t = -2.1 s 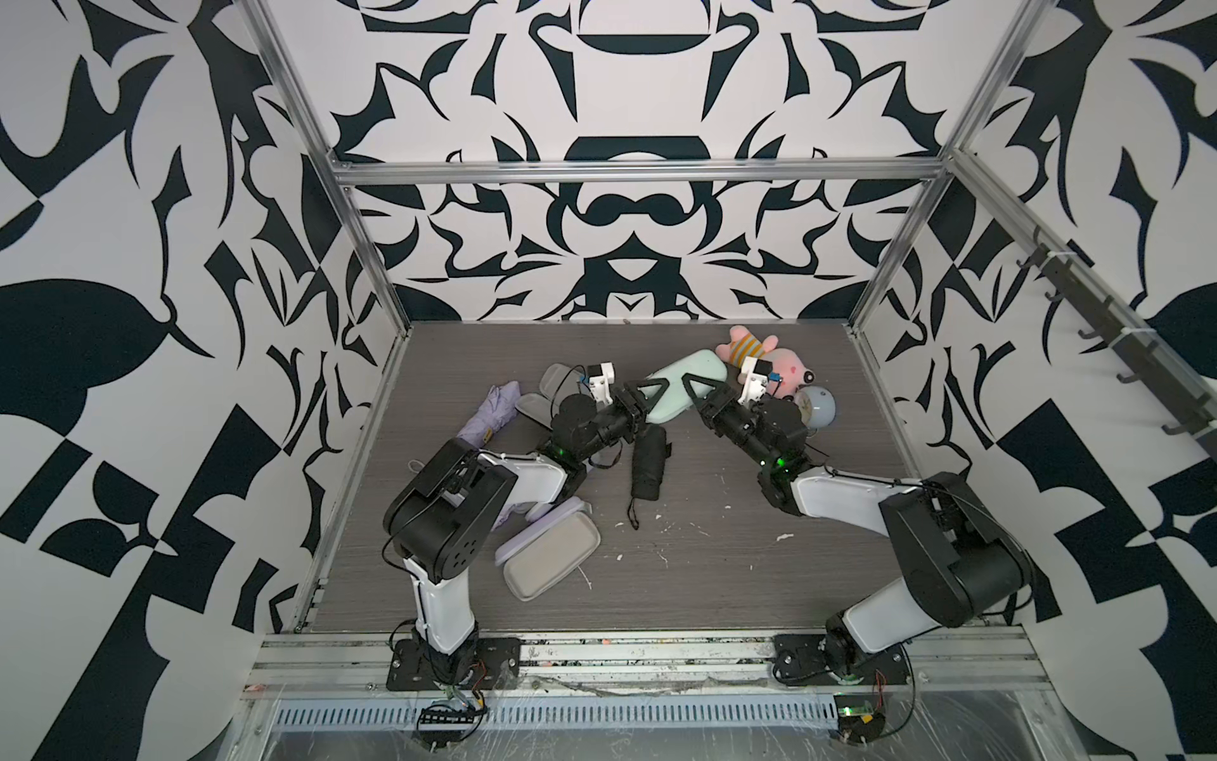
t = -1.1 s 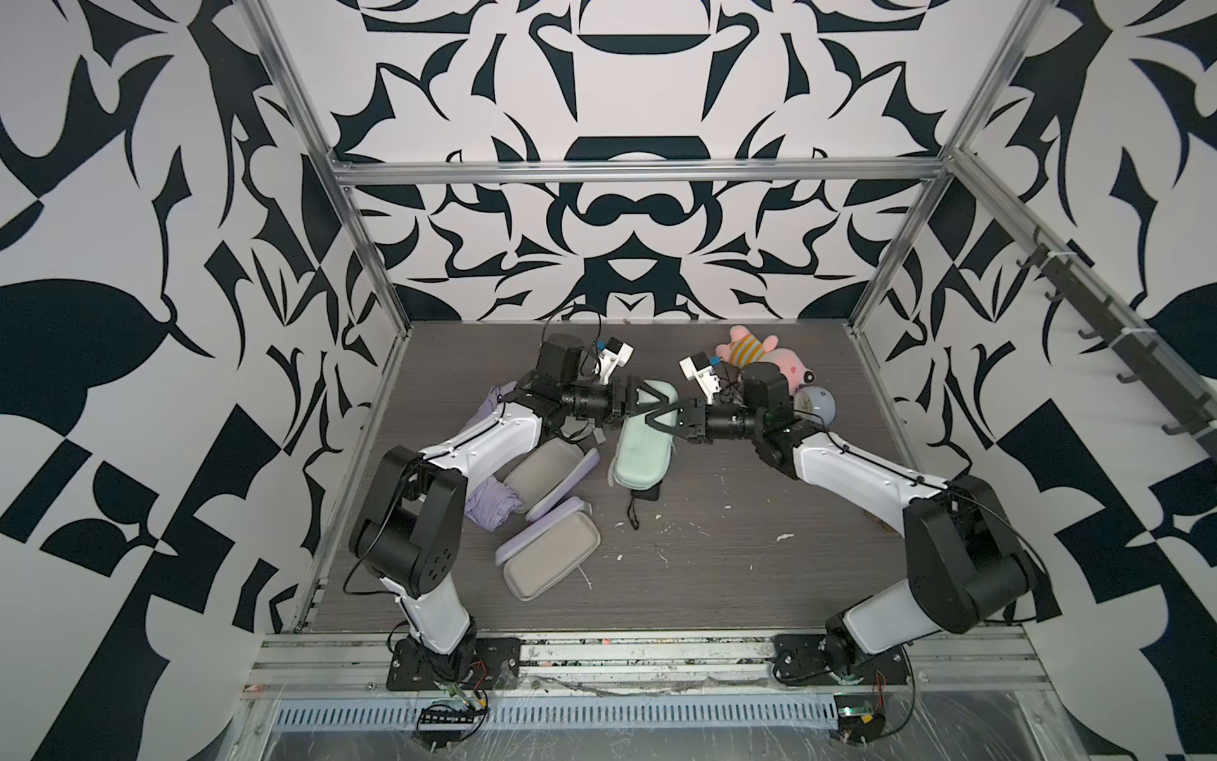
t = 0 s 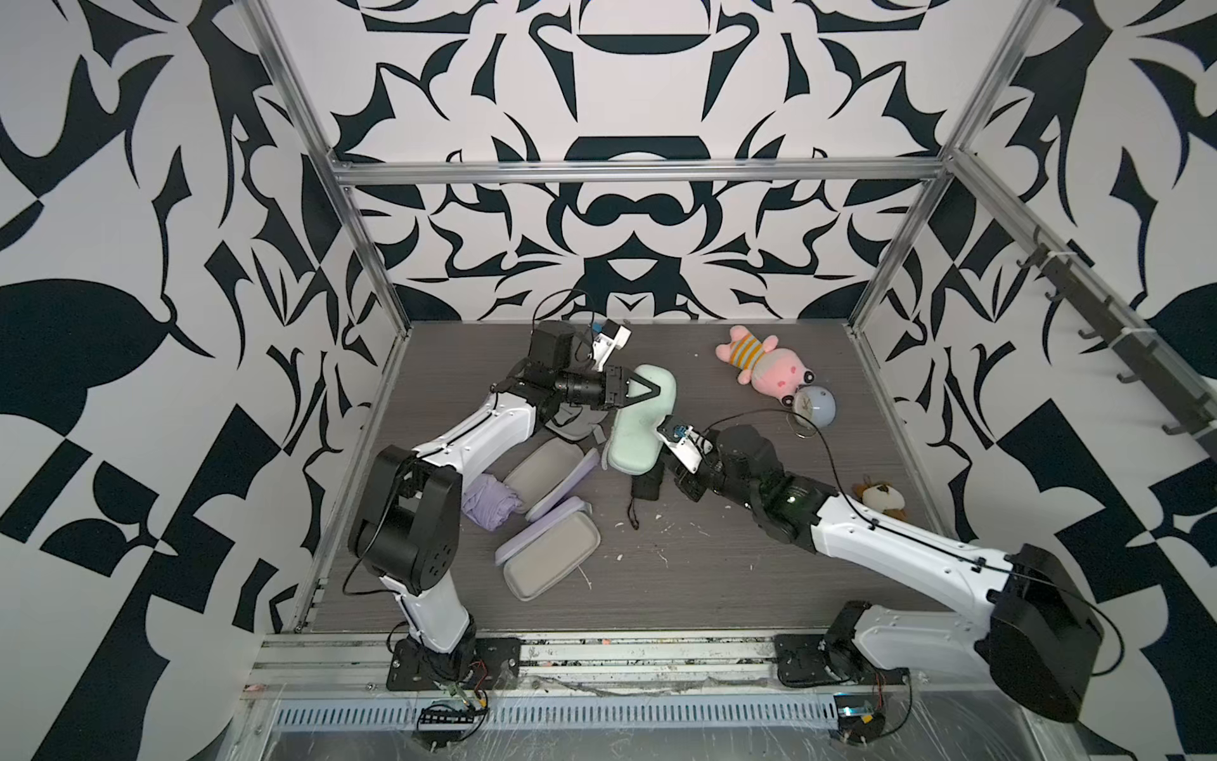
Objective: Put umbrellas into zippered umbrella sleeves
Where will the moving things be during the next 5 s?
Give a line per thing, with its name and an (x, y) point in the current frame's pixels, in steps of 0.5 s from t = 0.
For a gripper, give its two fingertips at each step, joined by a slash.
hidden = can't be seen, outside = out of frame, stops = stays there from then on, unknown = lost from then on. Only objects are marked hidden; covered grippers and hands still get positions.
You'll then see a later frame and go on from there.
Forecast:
mint green zippered sleeve: (641, 419) (640, 418) (637, 417) (630, 393) (628, 375) (640, 381) (643, 384) (641, 384) (639, 385) (637, 388) (644, 394)
robot's left gripper: (653, 394)/(659, 392) (656, 395)/(662, 393) (646, 391)/(652, 388) (623, 345)/(631, 342) (636, 344)/(643, 345) (650, 354)/(658, 356) (654, 355)/(661, 357) (655, 357)/(662, 359) (646, 353)/(654, 354) stops
robot's right gripper: (657, 451)/(667, 438) (658, 433)/(667, 423) (658, 434)/(658, 434) (630, 498)/(630, 497) (664, 447)/(685, 429) (652, 433)/(671, 416) (649, 425)/(663, 412) (651, 420)/(651, 420) (635, 443)/(636, 442) (630, 447)/(631, 447) (624, 438)/(624, 438)

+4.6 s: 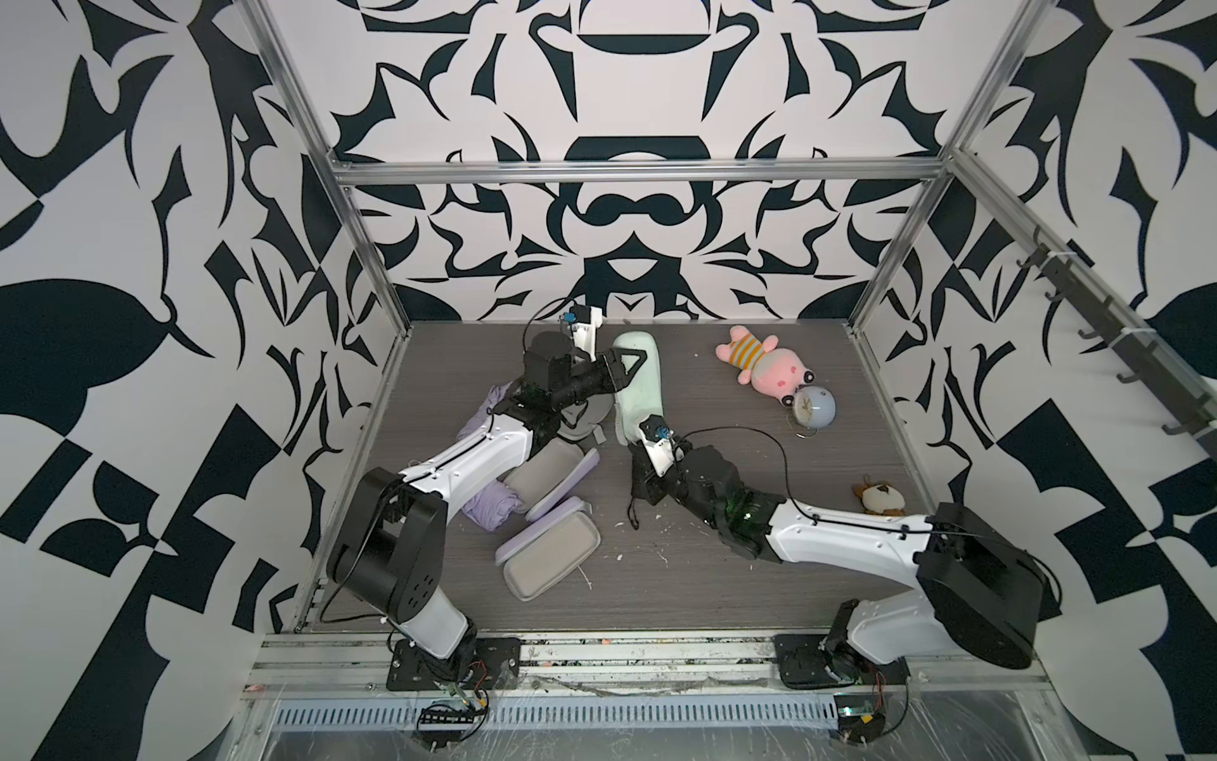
mint green zippered sleeve: (637, 388) (645, 395) (701, 429) (775, 471) stops
black folded umbrella: (648, 462) (648, 462) (648, 462) (648, 462) (648, 462) (648, 462) (648, 462) (650, 462) (670, 447) (718, 403) (697, 407)
black zippered sleeve with grey lining: (567, 401) (567, 401) (567, 401) (567, 401) (567, 401) (567, 401) (567, 401) (568, 400) (587, 387) (648, 398) (694, 469)
robot's left gripper: (633, 355)/(643, 353) (641, 362)/(650, 358) (715, 406)/(724, 401) (756, 438)/(787, 424) (690, 386)/(731, 384) (507, 396)/(550, 384) (510, 434)/(540, 412) (530, 424)/(542, 411) (544, 385)/(545, 383) (638, 380)/(640, 379) (651, 459)/(652, 458)
robot's right gripper: (628, 446)/(628, 446) (627, 437)/(633, 434) (769, 414)/(791, 422) (774, 412)/(796, 421) (762, 416)/(782, 427) (638, 469)/(665, 474) (628, 459)/(672, 464) (629, 448)/(664, 453) (658, 440)/(673, 444) (757, 353)/(774, 360) (687, 398)/(705, 401)

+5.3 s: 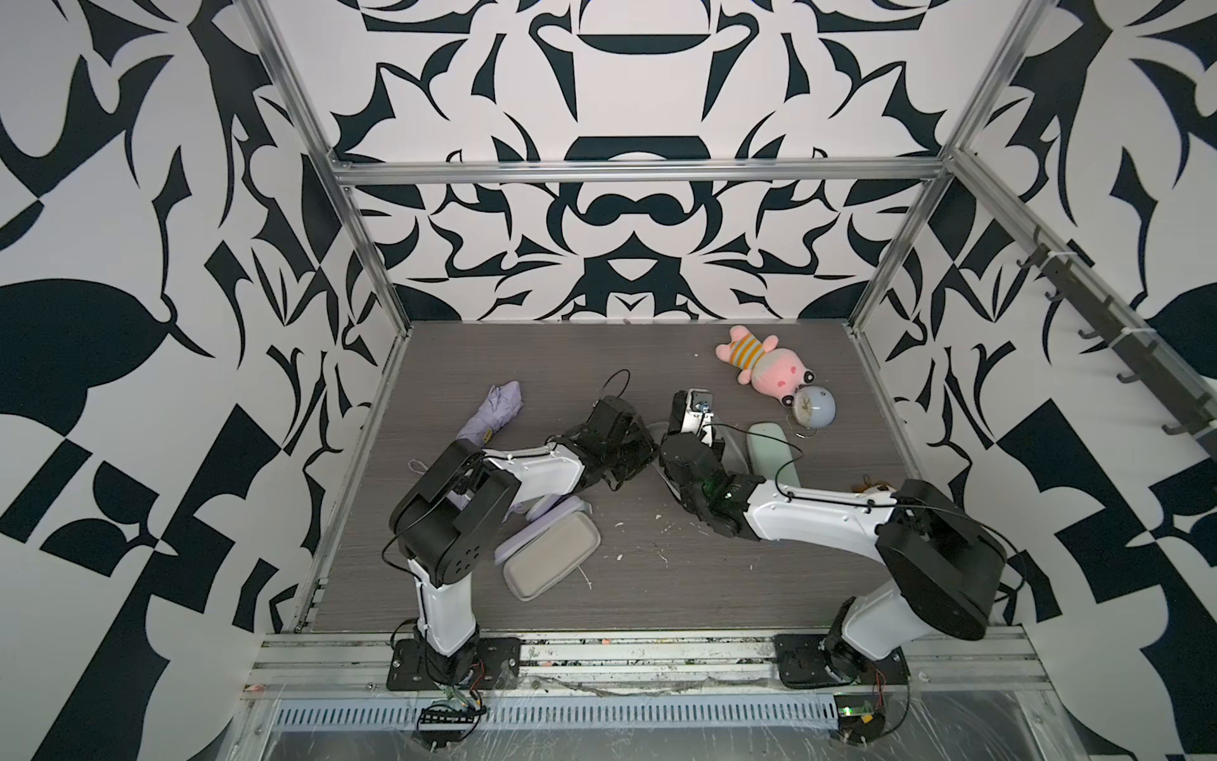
black folded umbrella: (679, 430) (687, 465) (683, 485) (690, 483) (675, 487) (666, 489) (659, 490) (658, 491) (658, 491) hidden hidden
black zippered sleeve with grey lining: (700, 470) (697, 471) (700, 483) (709, 485) (694, 487) (687, 489) (680, 489) (679, 489) (661, 489) stops
lavender zippered sleeve: (544, 479) (542, 479) (542, 479) (538, 479) (538, 479) (532, 481) (528, 481) (524, 481) (521, 481) stops
robot's left gripper: (658, 450)/(659, 449) (662, 453)/(664, 452) (653, 464)/(663, 454) (646, 470)/(661, 457) (647, 469)/(661, 456) (639, 467)/(655, 451) (641, 463)/(658, 445) (631, 477)/(653, 461) (638, 483)/(649, 475) stops
robot's right gripper: (677, 417)/(694, 419) (680, 453)/(697, 455) (671, 467)/(687, 469) (676, 462)/(699, 466) (656, 468)/(682, 473) (662, 463)/(683, 468) (649, 473)/(669, 476) (702, 456)/(732, 466) (646, 478)/(671, 486) (646, 471)/(665, 478) (674, 503)/(694, 514)

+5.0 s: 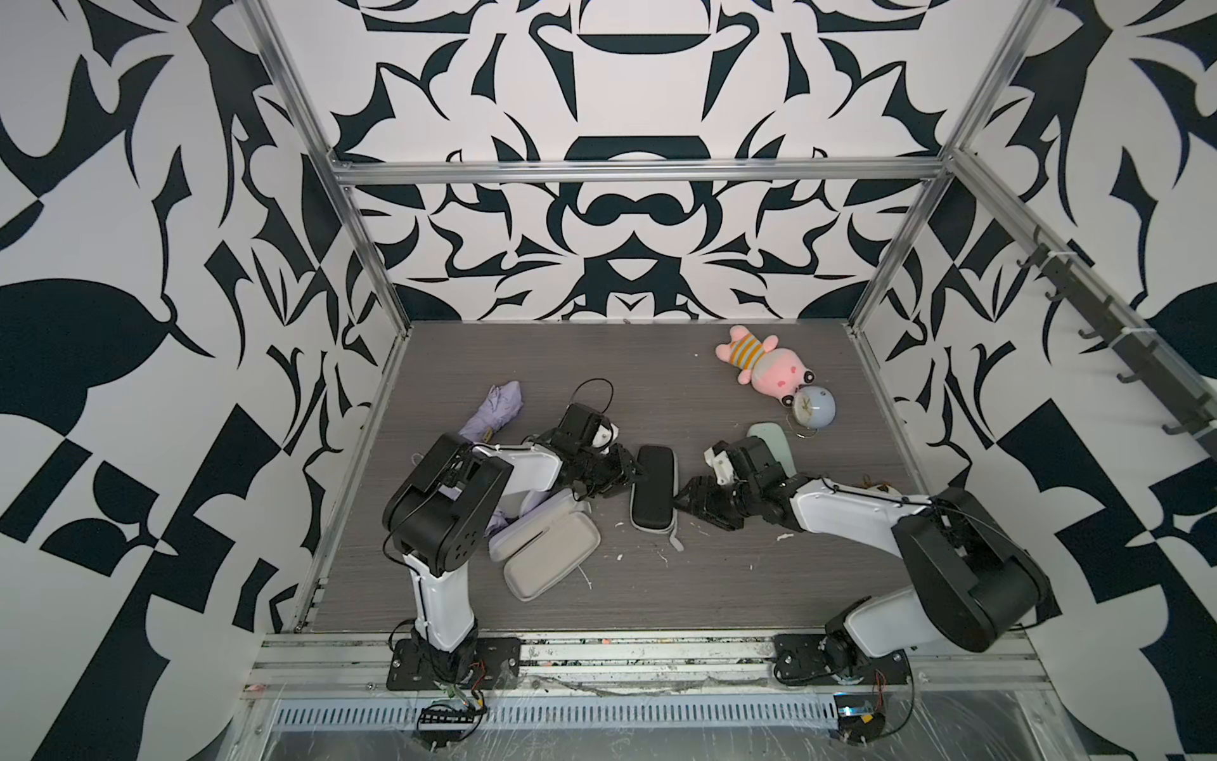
black zippered sleeve with grey lining: (654, 487) (654, 483) (653, 473) (652, 464) (645, 442) (643, 427) (651, 423) (654, 423) (654, 428) (652, 441) (650, 460)
robot's left gripper: (637, 487)/(649, 479) (640, 482)/(647, 476) (621, 477)/(636, 453) (640, 470)/(653, 447) (651, 435)/(655, 425) (653, 407)/(654, 401) (666, 405)/(665, 402) (667, 407)/(667, 404) (668, 412)/(668, 408) (666, 429)/(670, 428) (666, 448)/(672, 450)
robot's right gripper: (671, 504)/(691, 514) (656, 489)/(663, 494) (667, 484)/(668, 485) (665, 472)/(665, 473) (667, 455)/(670, 463) (690, 472)/(696, 467) (682, 466)/(692, 455) (671, 459)/(682, 446) (673, 453)/(676, 451) (687, 429)/(687, 429) (690, 432)/(690, 432)

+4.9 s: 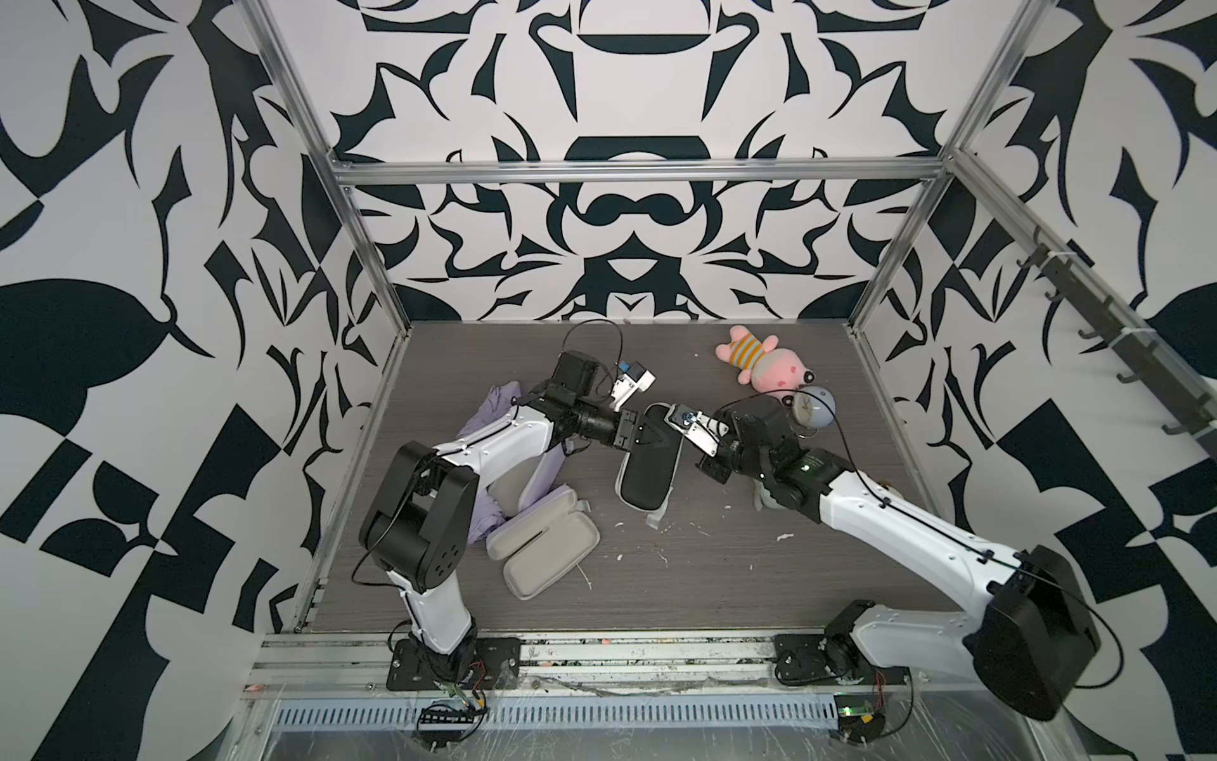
black zippered sleeve with grey lining: (650, 457) (648, 472) (644, 479) (638, 474) (641, 445) (645, 406) (639, 386) (634, 367) (640, 369) (647, 371) (654, 375)
robot's left gripper: (665, 446)/(671, 446) (663, 458)/(669, 461) (660, 468)/(666, 473) (661, 467)/(667, 473) (626, 410)/(643, 416) (617, 421)/(643, 403) (631, 397)/(643, 377) (628, 358)/(634, 353) (648, 357)/(657, 357) (649, 364)/(656, 363) (655, 372)/(667, 366)
robot's right gripper: (687, 432)/(687, 432) (695, 435)/(706, 418) (680, 434)/(695, 419) (665, 451)/(670, 444) (666, 436)/(668, 436) (686, 402)/(690, 406) (671, 400)/(673, 405) (700, 412)/(706, 423) (661, 434)/(677, 433) (695, 405)/(712, 412) (675, 403)/(676, 406)

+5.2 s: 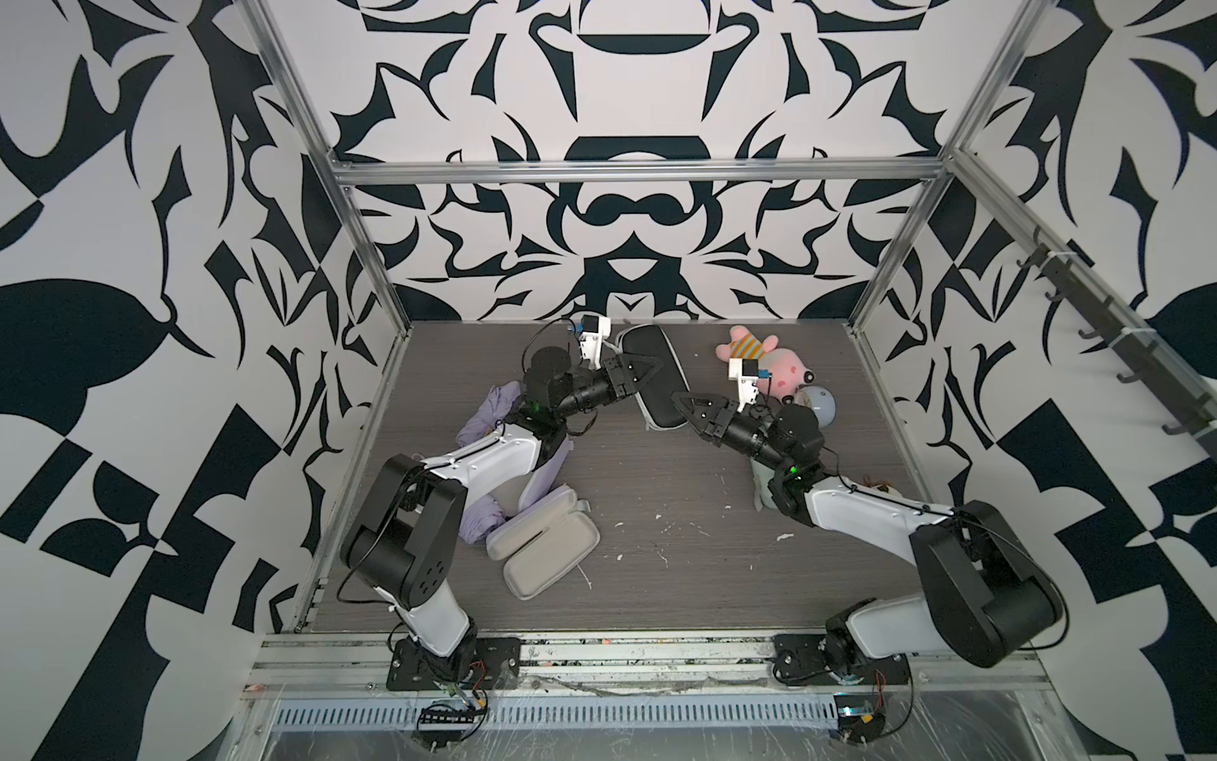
robot's left gripper: (657, 368)/(664, 363) (645, 360)/(652, 358) (658, 363)/(669, 368) (662, 361)/(673, 366) (665, 359)/(676, 365) (665, 359)/(677, 365) (643, 362)/(653, 365) (645, 380)/(652, 378) (647, 377)/(654, 372) (634, 373)/(641, 373) (656, 368)/(666, 375)
robot's right gripper: (675, 400)/(675, 403) (658, 442)/(668, 441) (650, 442)/(668, 437) (652, 421)/(664, 420) (652, 411)/(660, 411) (659, 414)/(659, 414) (686, 421)/(699, 424) (673, 420)/(686, 426) (652, 421)/(654, 424) (658, 431)/(667, 434) (656, 441)/(670, 437)

